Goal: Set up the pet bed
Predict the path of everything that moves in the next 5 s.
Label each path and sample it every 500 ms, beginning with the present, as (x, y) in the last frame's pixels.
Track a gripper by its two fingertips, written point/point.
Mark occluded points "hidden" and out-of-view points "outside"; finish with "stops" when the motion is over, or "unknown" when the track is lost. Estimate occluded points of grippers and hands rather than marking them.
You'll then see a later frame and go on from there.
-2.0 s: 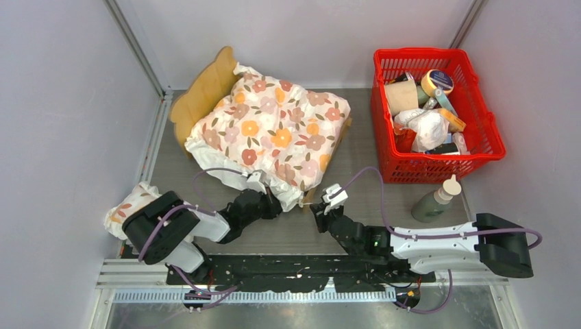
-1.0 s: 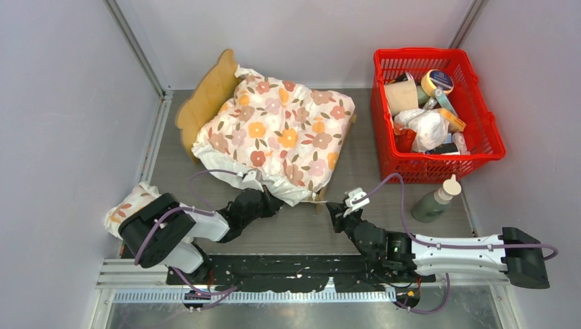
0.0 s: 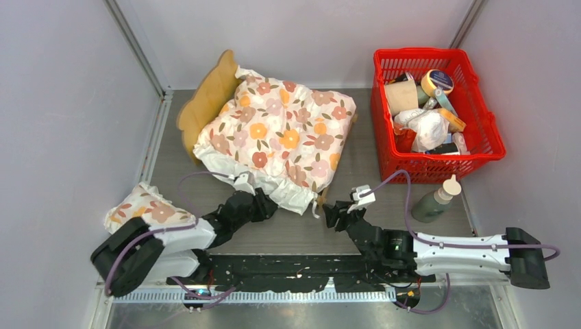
robot's left gripper: (268, 206)/(276, 204) (212, 167)/(232, 165) (172, 121)/(198, 120) (183, 115)/(190, 115) (186, 135)/(189, 135) (190, 154)/(198, 152) (169, 155)/(192, 146) (160, 168)/(180, 154) (158, 174)/(178, 157) (172, 175)/(191, 165) (186, 163)/(204, 158)
robot's right gripper: (324, 205)/(337, 201) (323, 183)/(343, 184) (326, 181)/(348, 181) (324, 186)/(347, 185) (320, 180)/(342, 172) (276, 184)/(293, 168) (214, 195)/(225, 175) (211, 181)/(211, 180) (214, 157)/(215, 156) (225, 154)/(226, 153) (240, 149)/(241, 149)

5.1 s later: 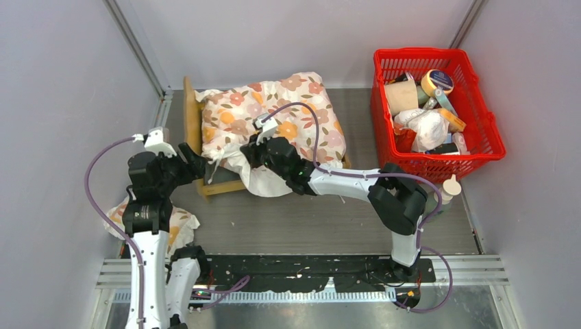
robot's left gripper: (189, 163)/(206, 158) (194, 154)/(208, 152) (196, 135)/(216, 137) (199, 155)/(216, 155) (201, 141)/(219, 145) (217, 136)/(232, 143) (222, 140)/(233, 145) (229, 137)/(229, 137) stops
robot's right gripper: (241, 149)/(242, 149) (240, 152)/(240, 152) (239, 155)/(240, 154) (230, 146)/(230, 146) (233, 146)/(234, 145) (237, 143)/(237, 143) (238, 144)/(239, 144) (241, 150)/(251, 147) (221, 170)/(229, 165) (222, 170)/(229, 167) (226, 173)/(235, 170)

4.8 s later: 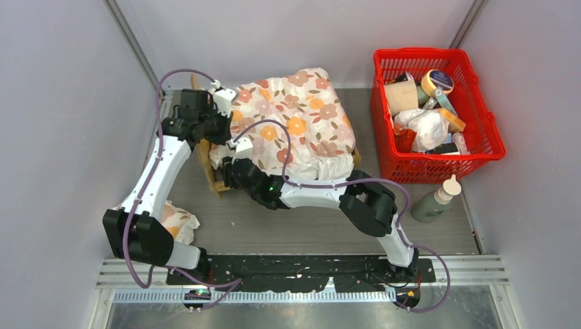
robot's left gripper: (231, 136)/(231, 136) (229, 134)/(229, 134) (229, 134)/(229, 134) (229, 135)/(229, 135) (228, 134)/(228, 134) (228, 134)/(228, 134) (228, 137)/(228, 137) (227, 142)/(227, 142) (227, 149)/(227, 149) stops

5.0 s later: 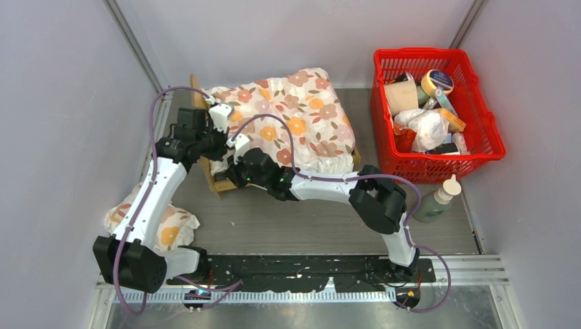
robot's left gripper: (227, 151)/(227, 151) (227, 153)/(227, 153) (227, 163)/(227, 163) (228, 139)/(228, 139) (233, 126)/(233, 126) (241, 118)/(241, 118) stops
robot's right gripper: (226, 174)/(226, 174) (227, 179)/(227, 178) (229, 178)/(229, 178) (236, 158)/(237, 158) (249, 146)/(250, 145) (254, 150)/(269, 145) (256, 154)/(274, 151) (223, 163)/(237, 155) (214, 158)/(229, 150) (221, 168)/(221, 168) (222, 186)/(224, 184)

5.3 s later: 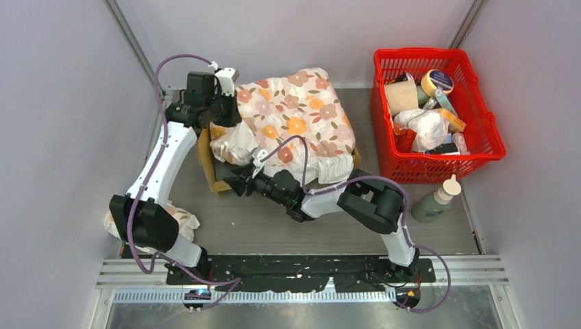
robot's right gripper: (224, 178)/(231, 170) (211, 160)/(222, 152) (217, 166)/(218, 166) (223, 182)/(224, 181) (224, 183)/(224, 182) (233, 200)/(233, 198) (239, 199)/(243, 194) (249, 212)/(254, 208) (255, 216)/(265, 208) (273, 225)/(283, 217) (305, 225)/(318, 218)

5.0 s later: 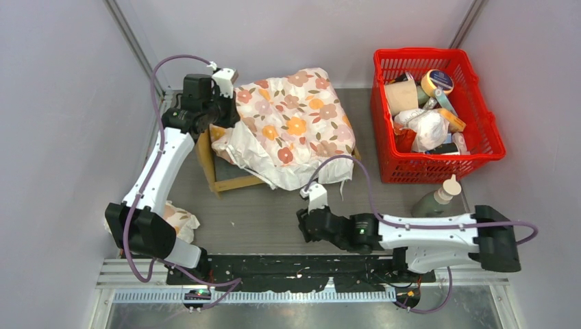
robot's left gripper: (240, 117)/(240, 117) (239, 119)/(239, 119) (241, 119)/(241, 119) (242, 118)/(243, 118) (242, 117)/(242, 117) (242, 110)/(242, 110) (242, 106)/(242, 106) (242, 106)/(242, 106) (242, 114)/(242, 114) (242, 123)/(242, 123) (240, 125)/(240, 125)
robot's right gripper: (301, 225)/(313, 218) (308, 209)/(320, 201) (243, 181)/(251, 173) (233, 180)/(241, 171) (236, 180)/(240, 175) (226, 168)/(226, 167) (219, 162)/(219, 162) (221, 166)/(221, 166) (224, 173)/(224, 173) (230, 177)/(232, 174) (234, 179)/(241, 171)

